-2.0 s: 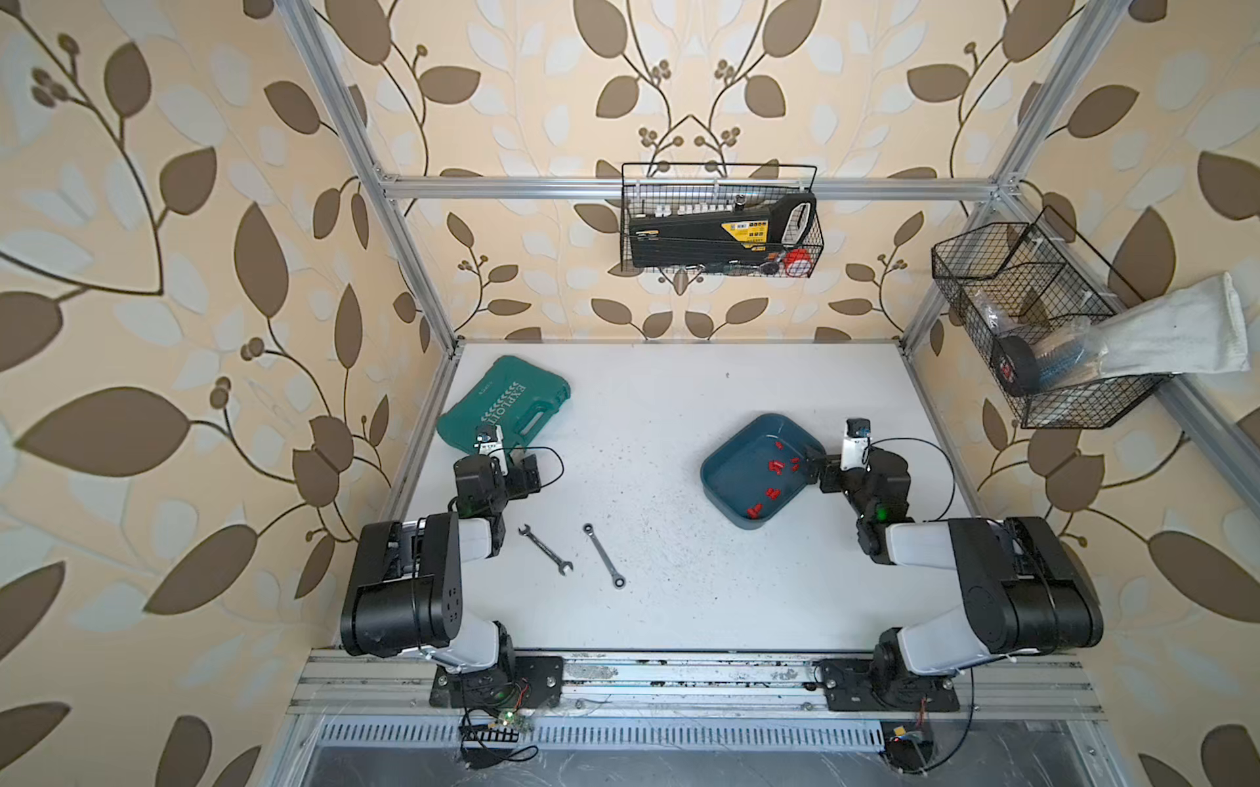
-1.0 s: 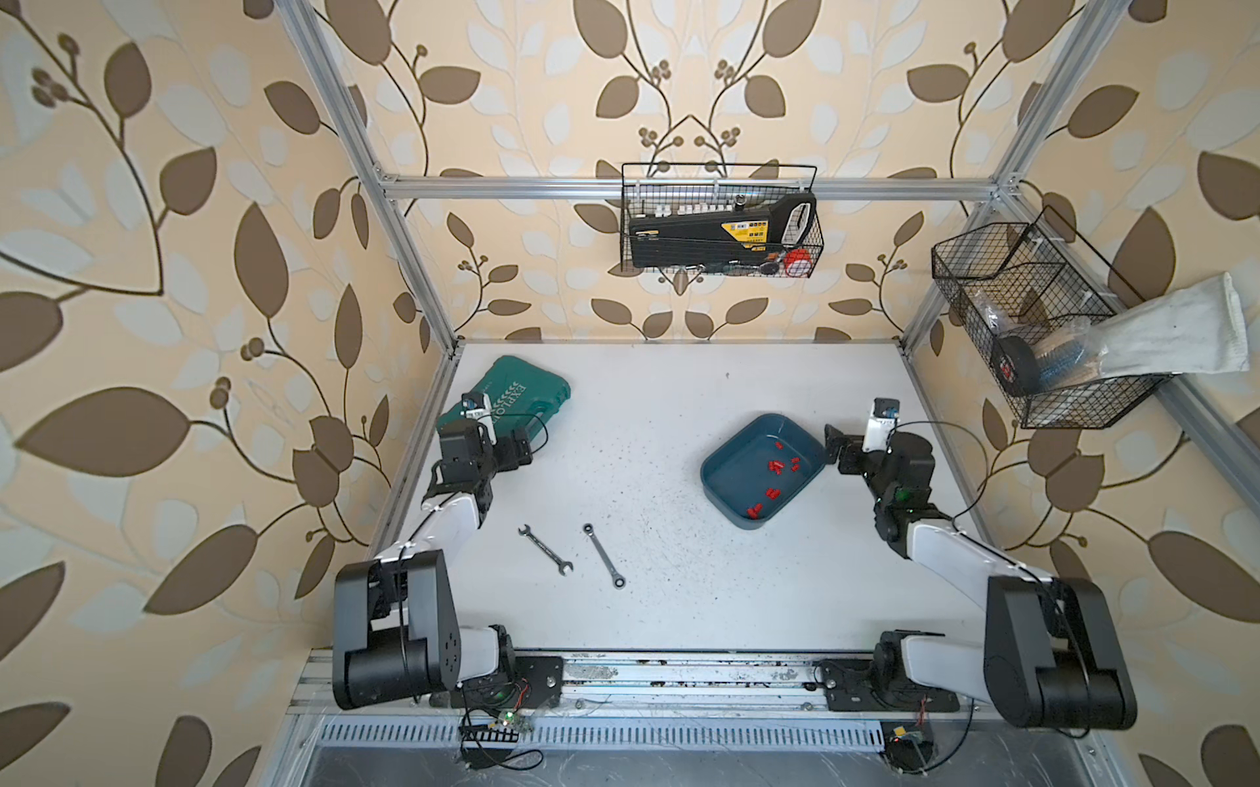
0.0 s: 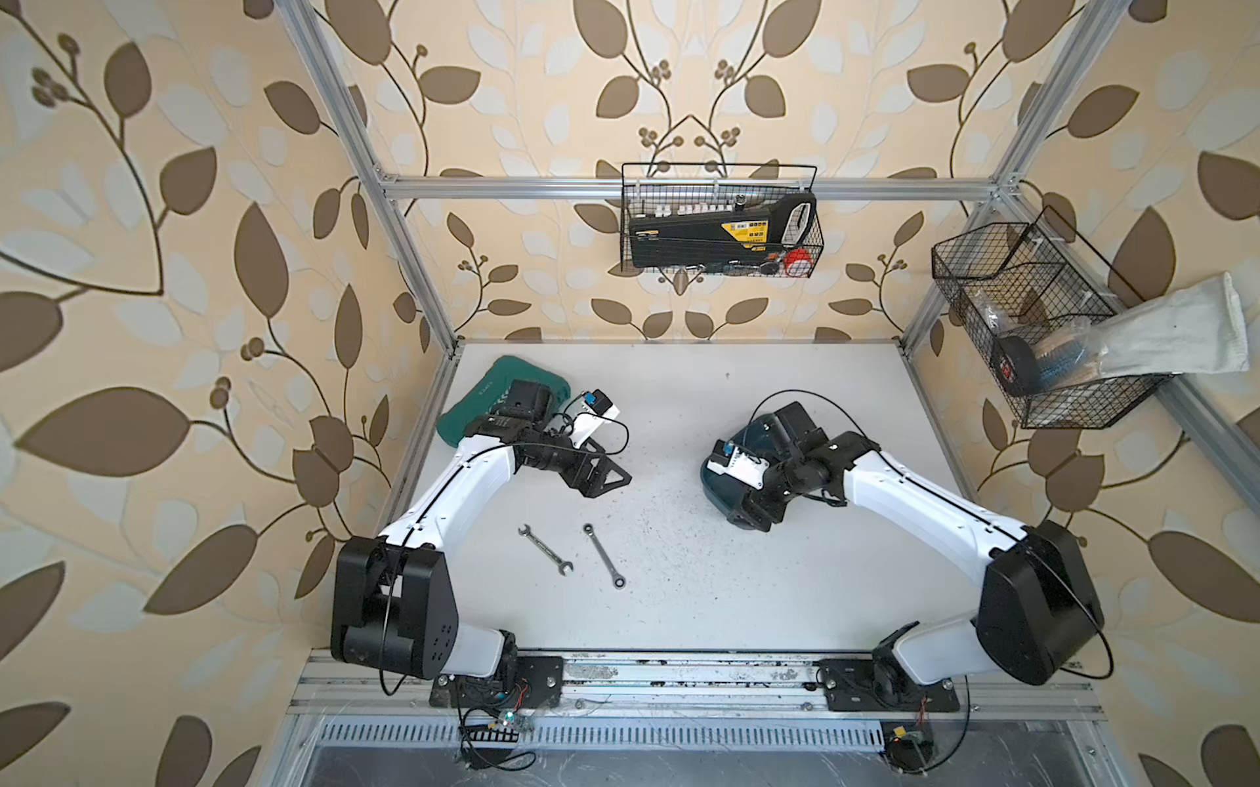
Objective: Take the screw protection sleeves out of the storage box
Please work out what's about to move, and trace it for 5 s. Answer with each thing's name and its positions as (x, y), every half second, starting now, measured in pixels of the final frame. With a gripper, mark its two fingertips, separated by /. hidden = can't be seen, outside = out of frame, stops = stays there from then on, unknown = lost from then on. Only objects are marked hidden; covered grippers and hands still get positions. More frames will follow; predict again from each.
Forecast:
robot's left gripper: (603, 453)/(628, 479) (604, 461)/(628, 488) (601, 463)/(623, 495) (604, 474)/(621, 511) (606, 475)/(621, 513) (604, 470)/(620, 506) (622, 457)/(639, 493) (620, 454)/(638, 491) (620, 454)/(638, 492) (618, 454)/(636, 493) (601, 446)/(624, 481)
robot's right gripper: (730, 520)/(742, 485) (720, 519)/(726, 504) (756, 514)/(757, 510) (788, 539)/(788, 535) (784, 546)/(782, 539) (776, 516)/(776, 489) (755, 476)/(760, 462) (754, 471)/(759, 460) (754, 462)/(755, 460) (762, 465)/(763, 464) (723, 458)/(724, 456)

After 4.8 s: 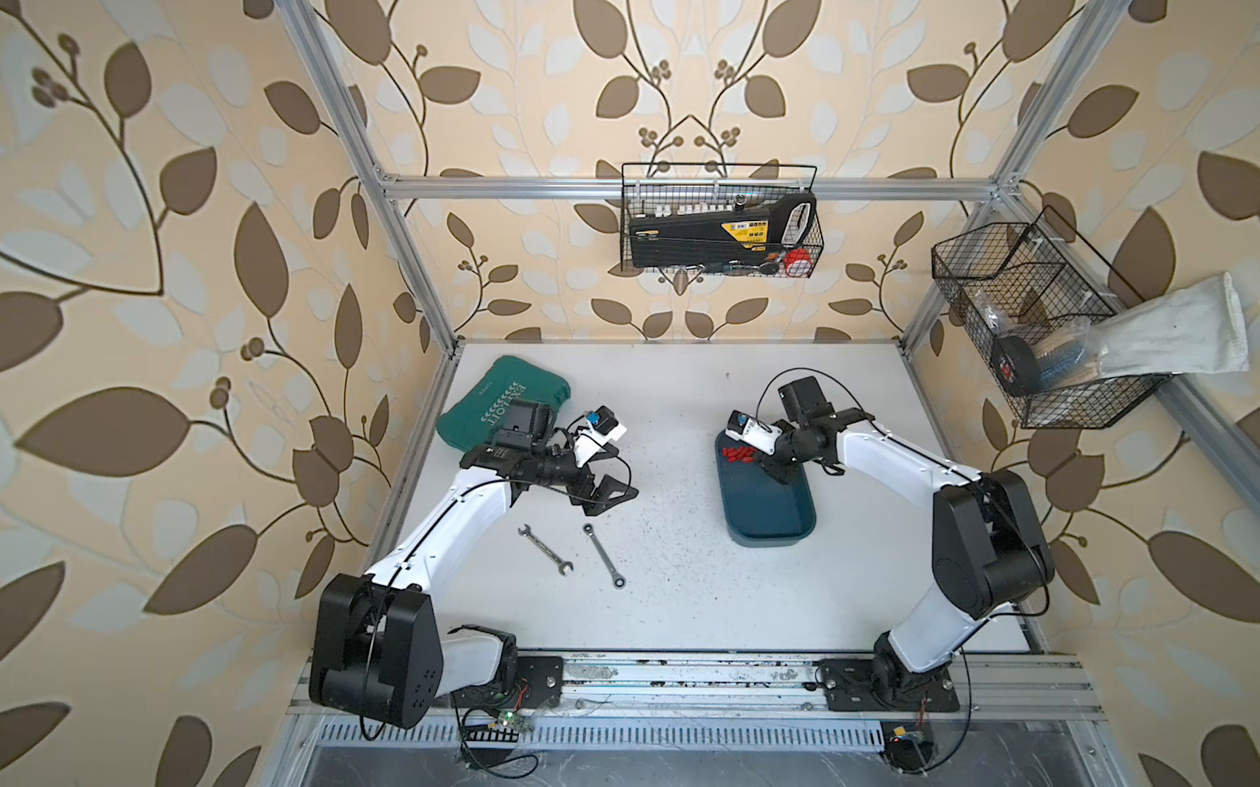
red screw protection sleeve: (758, 462) (720, 466) (682, 469) (652, 472) stops
robot's left gripper: (617, 453)/(636, 492) (572, 433)/(601, 463) (567, 431)/(598, 459) (586, 439)/(611, 469) (633, 465)/(649, 501) (633, 466)/(647, 502) stops
robot's right gripper: (755, 462)/(756, 460) (674, 461)/(675, 459) (662, 482)/(665, 473) (688, 468)/(693, 445) (760, 466)/(768, 446) stops

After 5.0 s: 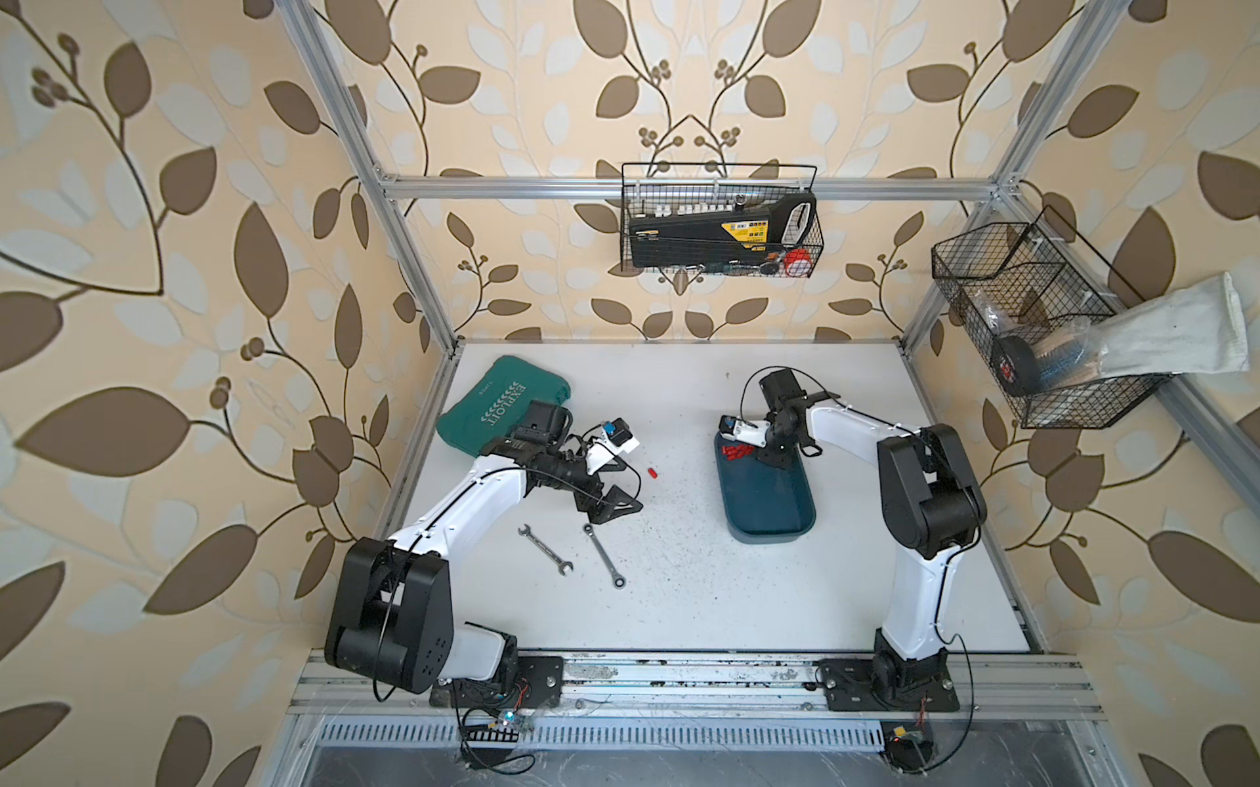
red screw protection sleeve: (748, 451) (723, 457) (697, 463) (677, 474) stops
robot's left gripper: (625, 468)/(640, 507) (622, 466)/(638, 505) (600, 452)/(619, 489) (595, 448)/(615, 484) (597, 448)/(616, 485) (612, 449)/(630, 486) (635, 460)/(649, 499) stops
robot's right gripper: (761, 457)/(763, 450) (763, 456)/(763, 455) (721, 463)/(722, 461) (672, 483)/(673, 481) (663, 481)/(671, 467) (713, 447)/(723, 428) (763, 457)/(775, 442) (759, 452)/(770, 442) (764, 455)/(776, 445) (765, 447)/(768, 445) (773, 439)/(775, 438)

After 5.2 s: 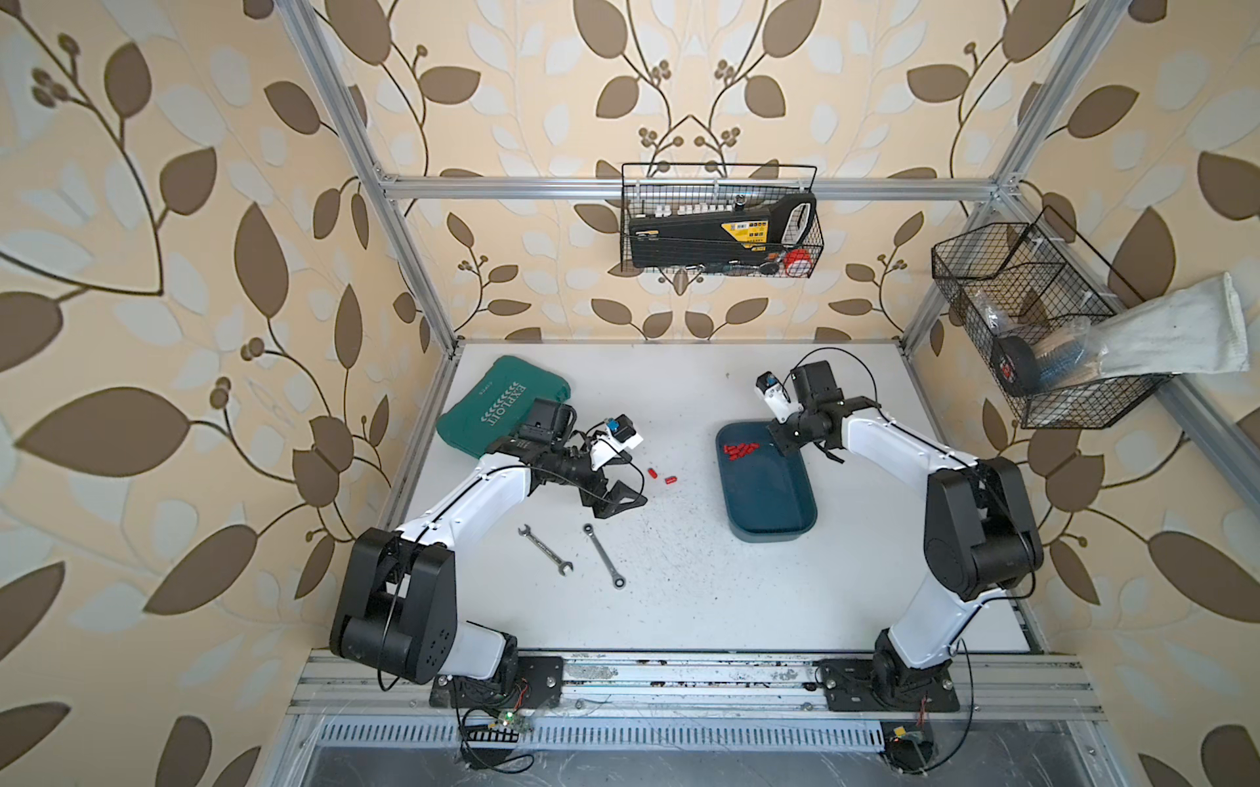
red screw protection sleeve: (750, 449) hidden (750, 449) (750, 449) (750, 449) hidden (750, 449) (750, 449) (750, 449) (764, 453) (698, 480)
robot's left gripper: (631, 461)/(645, 501) (603, 452)/(622, 488) (596, 448)/(616, 483) (595, 448)/(615, 482) (596, 447)/(616, 482) (643, 451)/(659, 488) (664, 455)/(687, 484) (662, 451)/(688, 477) (662, 451)/(688, 477) (662, 447)/(683, 480) (645, 454)/(655, 499)
robot's right gripper: (773, 434)/(775, 433) (721, 449)/(722, 447) (670, 467)/(671, 466) (664, 467)/(667, 463) (668, 464)/(677, 451) (742, 453)/(752, 436) (760, 459)/(767, 443) (757, 453)/(762, 442) (758, 446)/(759, 444) (768, 446)/(769, 444) (700, 483)/(701, 481)

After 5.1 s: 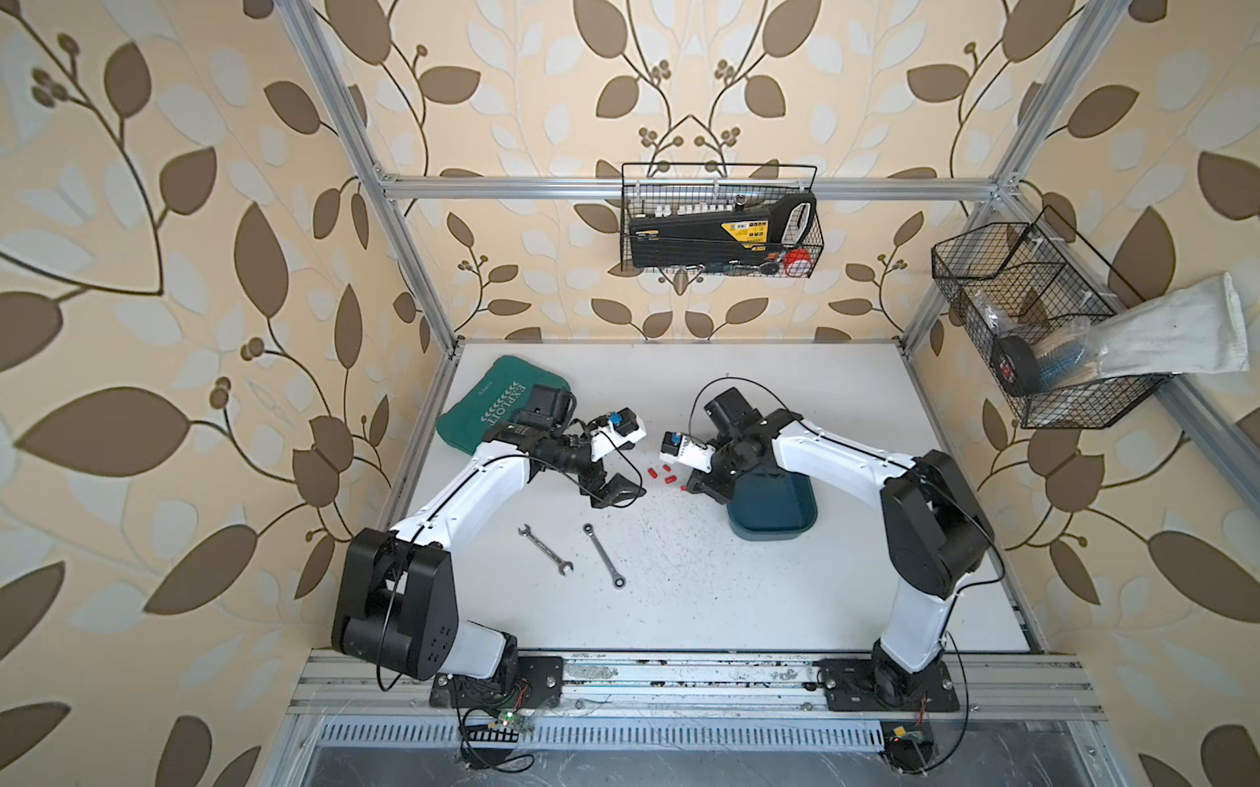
robot's left gripper: (634, 447)/(644, 493) (626, 443)/(636, 489) (648, 440)/(661, 480) (716, 443)/(732, 478) (736, 437)/(750, 462) (744, 439)/(753, 455) (753, 445)/(758, 456) (749, 447)/(753, 456) (754, 452)/(755, 453) (758, 456)/(758, 457) (757, 440)/(762, 452)
robot's right gripper: (690, 490)/(690, 488) (670, 501)/(674, 489) (712, 455)/(719, 438) (809, 458)/(829, 451) (788, 484)/(803, 482) (796, 478)/(810, 478) stops

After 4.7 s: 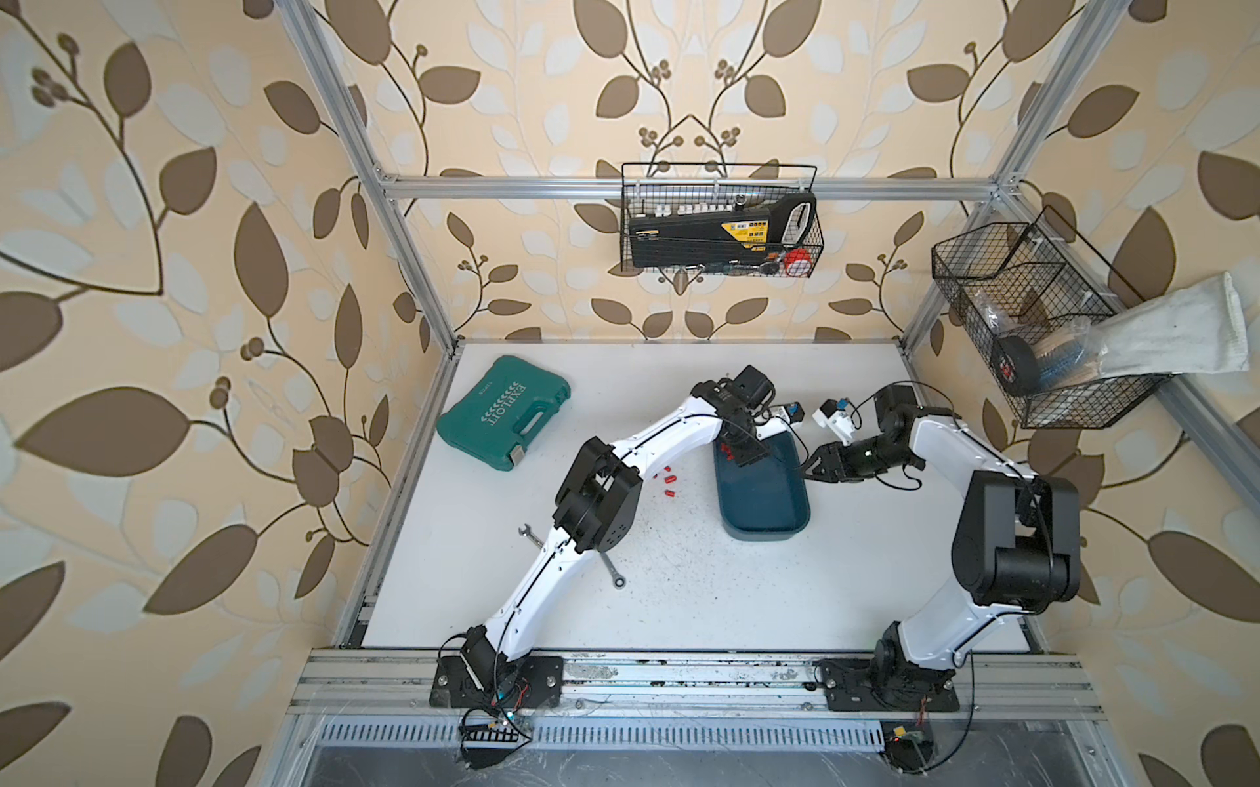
robot's left gripper: (760, 452)/(761, 453) (754, 440)/(760, 453) (750, 448)/(754, 458) (754, 461)/(754, 462) (757, 458)/(757, 459) (756, 449)/(758, 453) (750, 453)/(756, 463) (749, 463)/(753, 473) stops

